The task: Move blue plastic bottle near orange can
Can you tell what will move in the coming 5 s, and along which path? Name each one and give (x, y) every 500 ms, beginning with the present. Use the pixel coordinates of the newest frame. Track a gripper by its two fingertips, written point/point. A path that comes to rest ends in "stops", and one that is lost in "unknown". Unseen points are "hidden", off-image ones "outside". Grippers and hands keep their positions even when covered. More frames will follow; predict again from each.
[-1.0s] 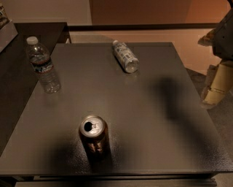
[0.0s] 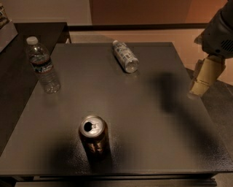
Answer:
robot gripper: (193, 96)/(195, 41) (180, 83)/(194, 40) (166, 72)/(184, 37) (150, 64)/(171, 36) (136, 60)/(160, 36) (123, 61)/(152, 41) (118, 64)/(152, 47) (117, 66)/(152, 52) (121, 68)/(148, 56) (128, 66)/(143, 59) (128, 66)/(142, 58)

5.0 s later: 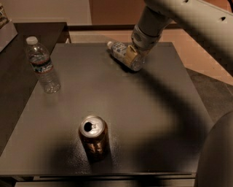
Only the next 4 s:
blue-labeled plastic bottle: (127, 56) (127, 60) (123, 66) (118, 75) (114, 89) (110, 103) (107, 114) (106, 117) (107, 121)
robot gripper: (128, 66)/(142, 58) (131, 70)/(143, 61) (133, 78)/(141, 67) (133, 89)/(140, 76) (132, 103)/(138, 89) (131, 118)/(136, 102) (130, 129)/(134, 112) (129, 132)/(134, 115) (129, 135)/(134, 116)

